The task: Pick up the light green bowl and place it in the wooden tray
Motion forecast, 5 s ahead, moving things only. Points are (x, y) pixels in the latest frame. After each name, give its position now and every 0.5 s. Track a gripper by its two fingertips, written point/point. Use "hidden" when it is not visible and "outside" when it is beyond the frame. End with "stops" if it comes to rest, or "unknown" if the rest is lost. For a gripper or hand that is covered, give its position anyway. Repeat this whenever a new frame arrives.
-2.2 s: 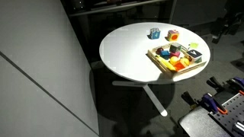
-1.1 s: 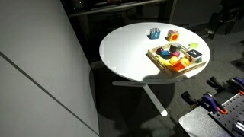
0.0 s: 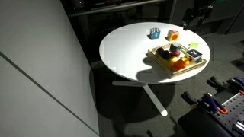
black robot gripper: (185, 29)/(199, 25) (185, 31)/(197, 26) (185, 31)/(197, 26) (185, 32)/(198, 27) (187, 34)/(199, 29) (187, 37)/(200, 32) (189, 39)/(201, 35) (189, 39)/(201, 36) (189, 40)/(201, 38) (188, 41)/(200, 40) (188, 42)/(200, 42)

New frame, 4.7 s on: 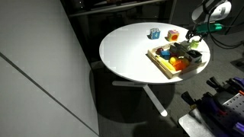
light green cube-shaped bowl: (194, 45) (194, 45) (194, 45) (193, 43) (193, 37) (191, 36) (187, 38) (184, 41) (183, 45) (183, 49) (182, 53)
black robot gripper: (188, 42)/(200, 41) (189, 42)/(201, 42) (190, 43)/(200, 42) (190, 41)/(198, 40) (189, 36)/(197, 34) (188, 36)/(194, 33) (184, 38)/(191, 35) (181, 41)/(188, 38) (182, 40)/(191, 36) (184, 38)/(194, 34) (187, 35)/(198, 30)

